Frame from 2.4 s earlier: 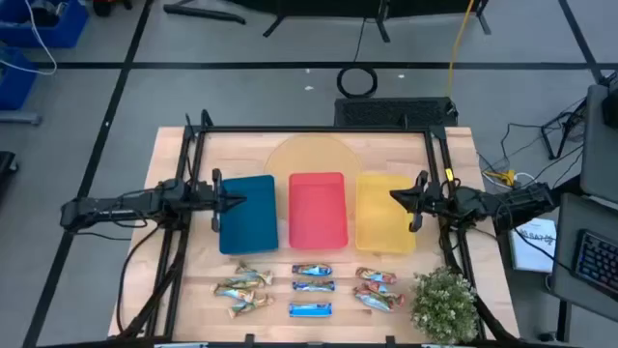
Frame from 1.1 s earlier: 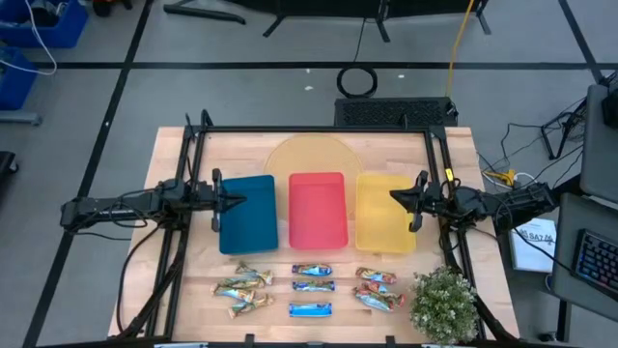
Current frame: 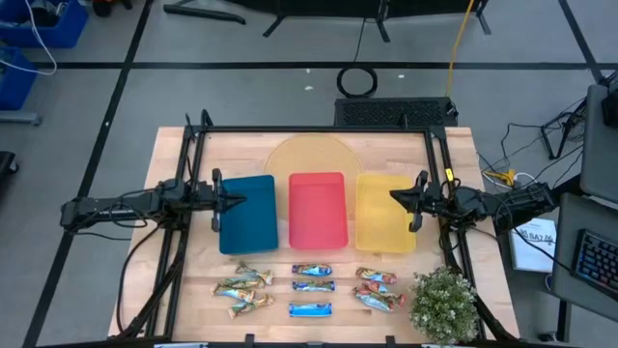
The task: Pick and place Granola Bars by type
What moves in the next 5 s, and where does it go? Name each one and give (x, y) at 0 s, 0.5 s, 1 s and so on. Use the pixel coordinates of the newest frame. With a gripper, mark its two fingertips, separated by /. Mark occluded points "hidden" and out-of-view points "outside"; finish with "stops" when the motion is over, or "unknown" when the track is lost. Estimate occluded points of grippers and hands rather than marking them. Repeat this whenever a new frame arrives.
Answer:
robot's left gripper: (247, 198)/(247, 199) (247, 198)/(247, 199) (247, 198)/(247, 199) (246, 196)/(247, 197) (247, 196)/(247, 198) (245, 209)/(245, 211) (240, 223)/(241, 224) (241, 283)/(241, 285) (248, 309)/(249, 311) (244, 314)/(245, 328) (240, 305)/(242, 320)

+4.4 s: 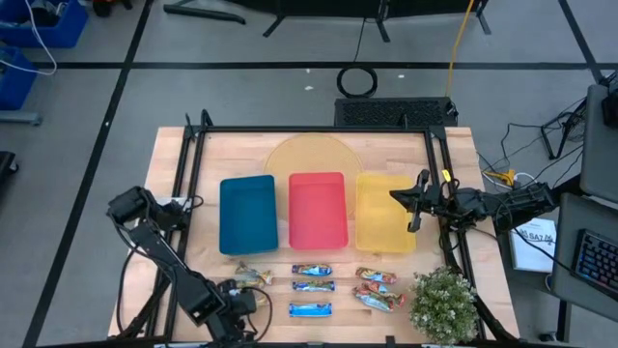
orange and blue granola bar: (250, 305) (250, 306) (250, 306) (250, 306) (252, 277) (254, 248) (255, 226) stops
robot's left gripper: (244, 316)/(245, 326) (239, 303)/(242, 320) (240, 306)/(242, 318) (243, 310)/(244, 321) (245, 318)/(245, 320) (246, 261)/(246, 264) (243, 222)/(243, 223) (245, 229)/(245, 232) (244, 223)/(246, 238) (247, 206)/(248, 214) (248, 213)/(248, 213)

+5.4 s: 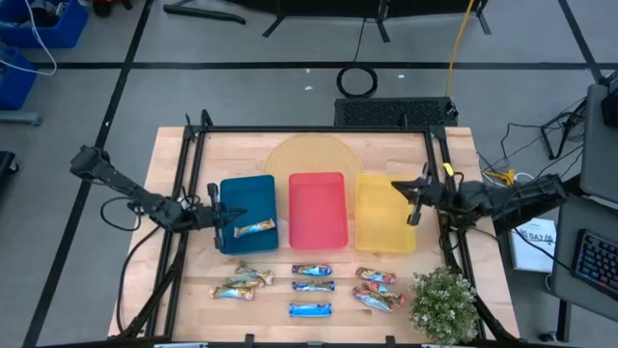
robot's right gripper: (391, 180)/(391, 180) (345, 205)/(345, 205) (338, 279)/(339, 271) (351, 307)/(350, 295) (360, 298)/(360, 286) (364, 302)/(363, 292) (361, 300)/(360, 296) (355, 254)/(355, 250) (366, 210)/(366, 206) (365, 221)/(364, 217) (366, 220)/(366, 212)

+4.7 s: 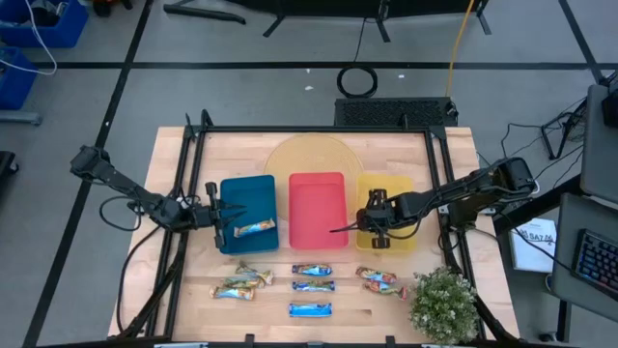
robot's left gripper: (246, 207)/(247, 211) (246, 207)/(247, 211) (246, 204)/(247, 208) (247, 204)/(248, 209) (247, 207)/(248, 212) (254, 222)/(254, 227) (239, 272)/(239, 277) (225, 284)/(227, 301) (222, 283)/(224, 297) (221, 284)/(224, 298) (216, 295)/(217, 299)
robot's right gripper: (366, 220)/(366, 217) (367, 218)/(367, 206) (386, 192)/(387, 188) (388, 199)/(388, 199) (385, 205)/(385, 205) stops

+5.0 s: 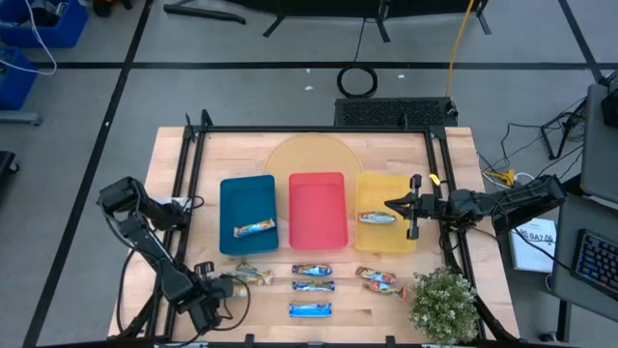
orange and blue granola bar: (230, 291) (225, 282) (251, 217) (253, 233) stops
robot's left gripper: (216, 295)/(217, 299) (228, 280)/(228, 284) (243, 216)/(243, 218) (242, 225)/(242, 227) (245, 220)/(245, 231) (265, 229)/(264, 237) (244, 214)/(244, 215) (245, 212)/(245, 212) (246, 200)/(246, 202) stops
robot's right gripper: (384, 204)/(384, 204) (384, 204)/(384, 204) (384, 204)/(384, 204) (384, 204)/(384, 204) (383, 204)/(383, 204) (383, 204)/(383, 204) (383, 204)/(383, 204) (383, 204)/(383, 204) (389, 183)/(389, 183) (351, 196)/(351, 196) (345, 264)/(345, 264)

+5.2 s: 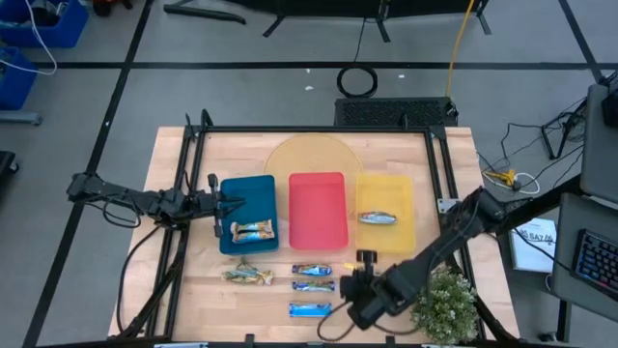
red and blue granola bar: hidden hidden hidden hidden hidden (385, 288) (385, 272) (385, 246) (385, 219) stops
robot's right gripper: (352, 284)/(352, 283) (372, 299)/(372, 286) (382, 299)/(382, 289) (381, 304)/(381, 298) (382, 311)/(382, 302) (392, 312)/(390, 294) (394, 304)/(393, 295) (379, 298)/(379, 295) (396, 215)/(396, 212) (397, 229)/(397, 226) (390, 232)/(391, 222)

